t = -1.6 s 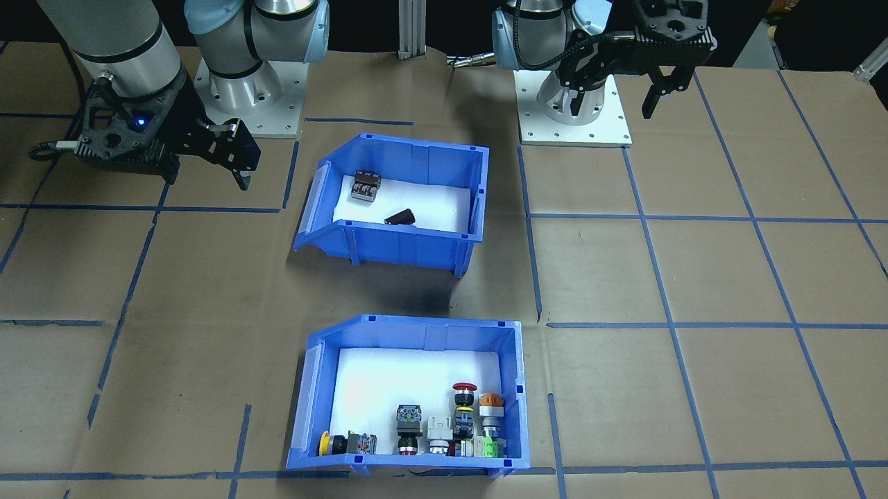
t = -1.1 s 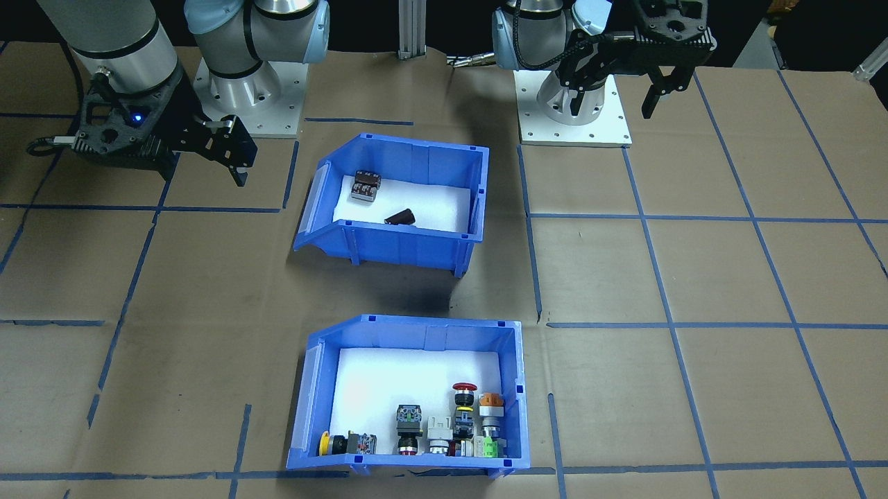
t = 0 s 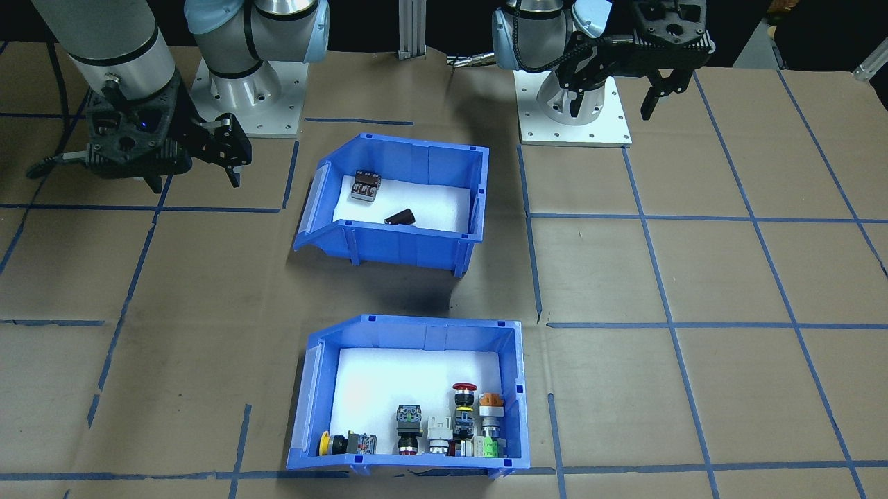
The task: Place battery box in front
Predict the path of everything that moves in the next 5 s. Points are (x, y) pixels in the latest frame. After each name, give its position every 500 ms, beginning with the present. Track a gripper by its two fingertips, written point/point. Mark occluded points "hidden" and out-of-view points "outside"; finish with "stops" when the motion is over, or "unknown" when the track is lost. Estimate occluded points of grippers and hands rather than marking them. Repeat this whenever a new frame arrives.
blue bin with black batteries: (395, 204) (395, 204) (395, 204) (395, 204) (395, 204) (395, 204) (395, 204) (409, 210) (440, 225) (472, 240) (470, 282)
blue bin with colourful push buttons: (411, 395) (411, 395) (411, 395) (411, 395) (411, 395) (411, 395) (411, 395) (379, 398) (302, 404) (224, 411) (171, 388)
left gripper: (236, 186)/(157, 194) (261, 250)/(216, 259) (293, 311)/(280, 321) (404, 334)/(399, 343) (430, 345)/(428, 355) (436, 346)/(435, 355) (440, 344)/(439, 353) (410, 348)/(408, 356) (330, 357)/(327, 364) (250, 366)/(246, 373) (186, 340)/(182, 346)
right gripper: (573, 116)/(645, 119) (556, 124)/(596, 121) (536, 130)/(546, 121) (473, 122)/(480, 115) (446, 122)/(450, 115) (439, 133)/(442, 126) (435, 145)/(437, 138) (442, 159)/(444, 152) (464, 176)/(466, 169) (487, 193)/(489, 186) (486, 236)/(489, 228)

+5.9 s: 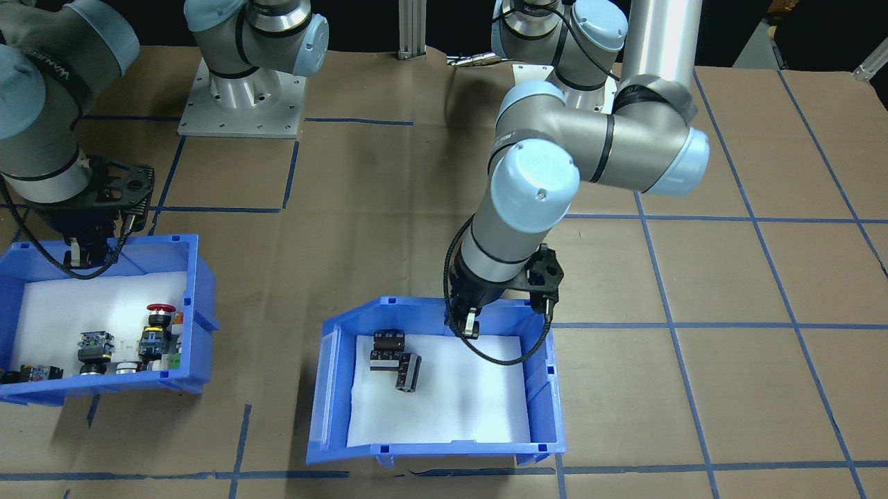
blue bin with black batteries: (437, 381) (409, 395) stops
blue bin with colourful push buttons: (98, 319) (104, 304) (129, 284) (156, 265) (189, 246) (256, 233) (323, 220) (354, 217) (367, 217) stops
left gripper: (86, 261)/(80, 268) (92, 245)/(88, 252) (124, 225)/(120, 232) (158, 205)/(155, 211) (198, 186)/(196, 191) (268, 176)/(267, 182) (339, 167)/(338, 172) (369, 167)/(369, 172) (380, 171)/(380, 176) (353, 177)/(350, 185) (314, 185)/(308, 194)
right gripper: (463, 337)/(466, 328) (436, 357)/(440, 347) (461, 317)/(467, 307) (492, 271)/(500, 261) (520, 224)/(535, 215) (534, 172)/(575, 170) (549, 121)/(616, 125) (558, 106)/(632, 113) (563, 108)/(637, 116) stops

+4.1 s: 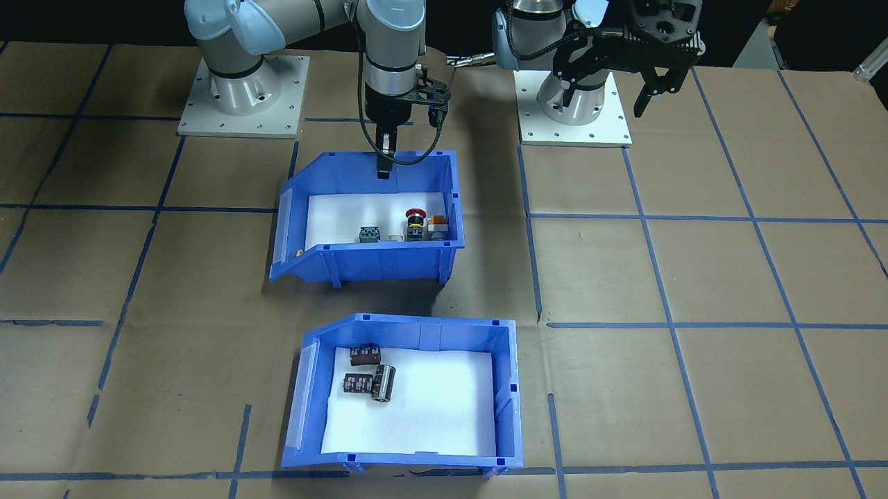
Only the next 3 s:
left gripper: (383, 172)/(383, 177) (344, 179)/(340, 187) (305, 186)/(296, 195) (273, 187)/(230, 193) (240, 188)/(164, 190) (234, 189)/(156, 185) (232, 189)/(155, 180)
right gripper: (565, 108)/(638, 116) (565, 108)/(638, 116) (564, 108)/(637, 117) (561, 110)/(633, 118) (558, 112)/(630, 119) (556, 115)/(626, 123) (555, 119)/(622, 127)

